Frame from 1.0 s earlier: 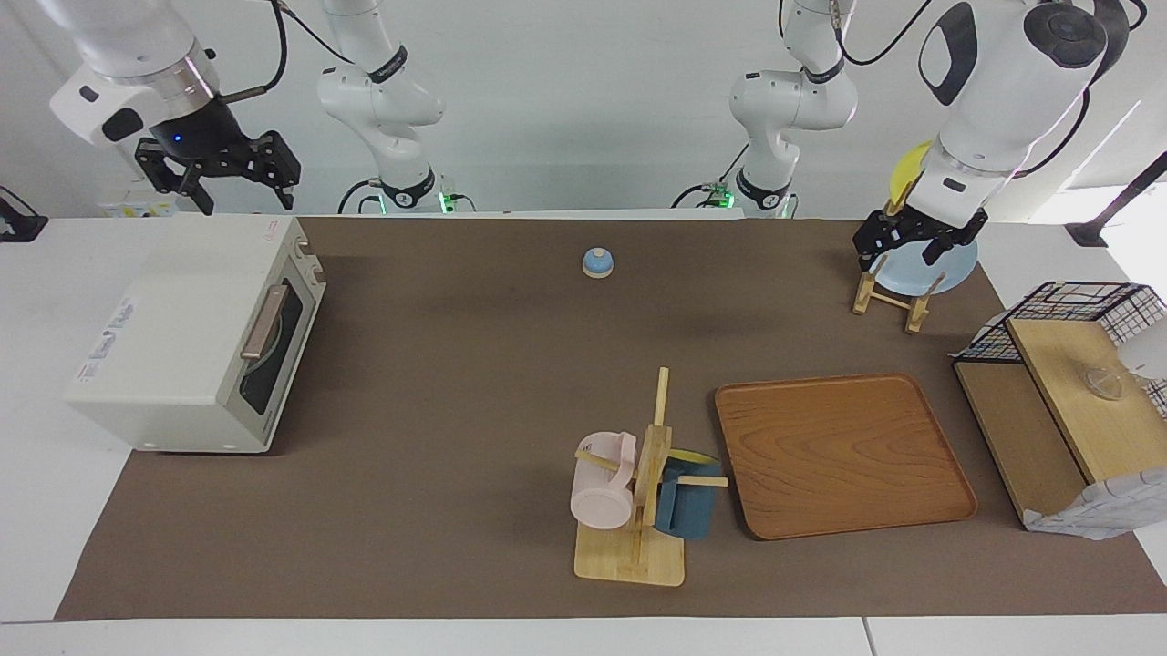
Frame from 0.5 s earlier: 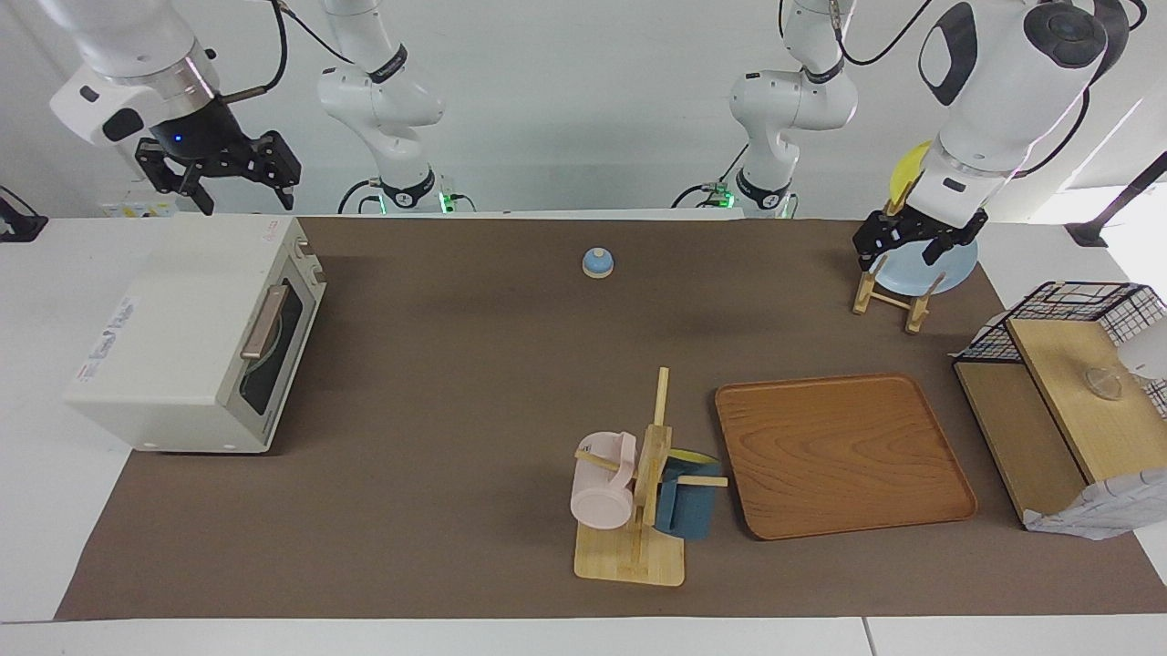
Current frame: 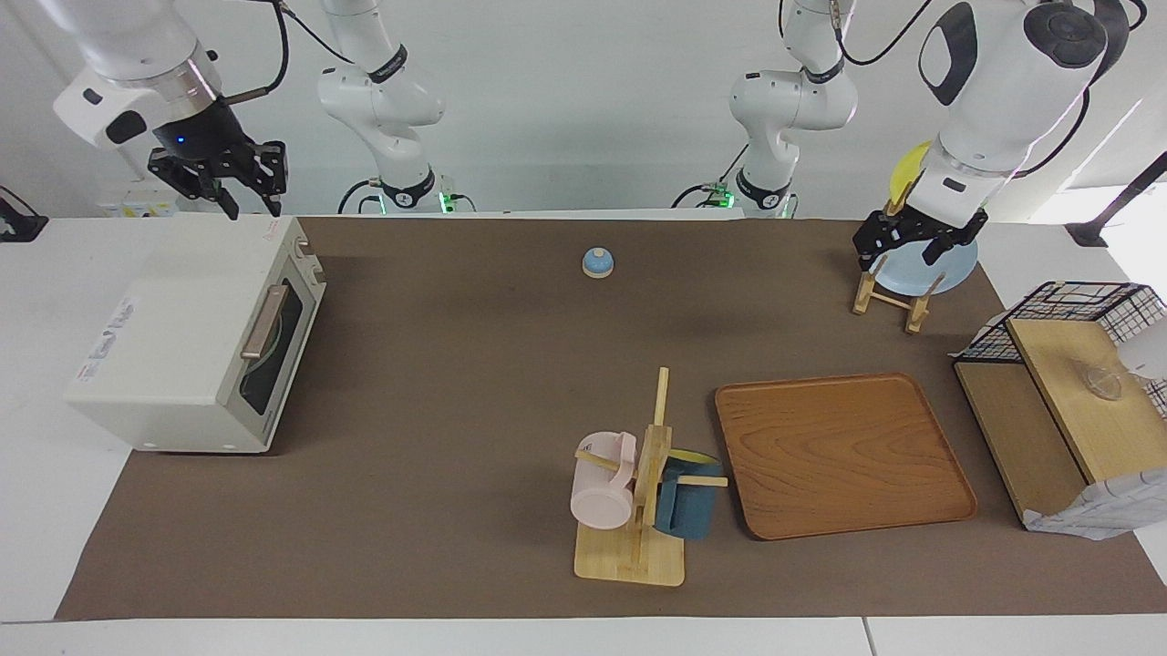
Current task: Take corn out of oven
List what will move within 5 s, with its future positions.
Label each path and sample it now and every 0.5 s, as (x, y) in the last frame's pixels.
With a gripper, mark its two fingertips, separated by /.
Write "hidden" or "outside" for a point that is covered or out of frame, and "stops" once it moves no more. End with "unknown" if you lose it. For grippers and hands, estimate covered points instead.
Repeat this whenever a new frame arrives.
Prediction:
toaster oven door: (274, 350) (274, 350) (274, 350) (274, 350) (274, 350) (306, 358) (336, 374) stops
robot's right gripper: (239, 214)/(271, 212) (257, 261)/(258, 261) (255, 307)/(256, 307) (266, 321)/(267, 321) (275, 328)/(275, 328) (343, 360)/(343, 359) (384, 405)/(385, 405) (398, 407)/(417, 404) (325, 346)/(363, 346) (308, 362)/(341, 362) (326, 360)/(334, 359)

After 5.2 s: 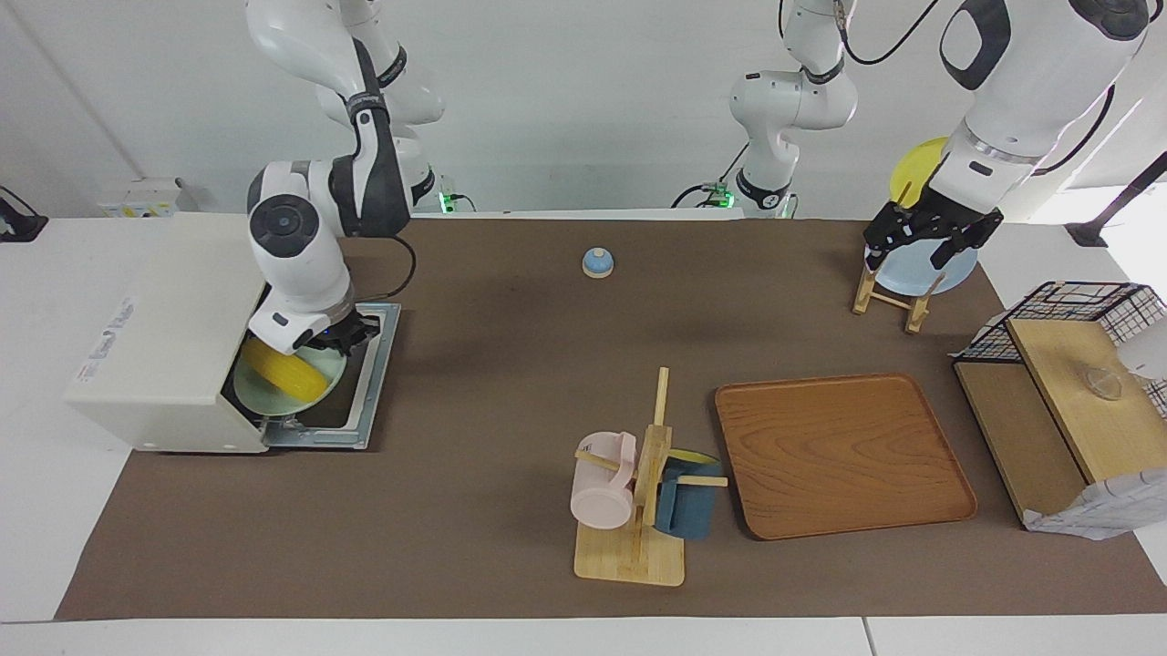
toaster oven door: (336, 374) (336, 374) (336, 374) (336, 374) (336, 374) (336, 374) (336, 374) (321, 366) (297, 357) (275, 351) (274, 350)
pale green plate: (290, 368) (454, 346) (595, 346) (609, 352) stops
yellow corn cob: (284, 368) (454, 343) (595, 344) (609, 352) (609, 352) (609, 352) (615, 353) (731, 393) (833, 432) stops
robot's left gripper: (876, 264)/(936, 262) (876, 264)/(936, 262) (876, 264)/(936, 262) (879, 265)/(938, 262) (819, 294)/(871, 285) (616, 337)/(657, 318) (602, 372)/(624, 358) (738, 418)/(764, 407) (824, 431)/(871, 426) (885, 286)/(944, 280) (889, 248)/(948, 242)
robot's right gripper: (346, 352)/(348, 351) (520, 330)/(522, 330) (646, 347)/(647, 347) (641, 353)/(665, 358) (488, 364)/(542, 372) (412, 375)/(427, 376) (390, 383)/(390, 383) (375, 371)/(376, 371) (302, 336)/(302, 336) (271, 324)/(285, 322) (252, 272)/(308, 263)

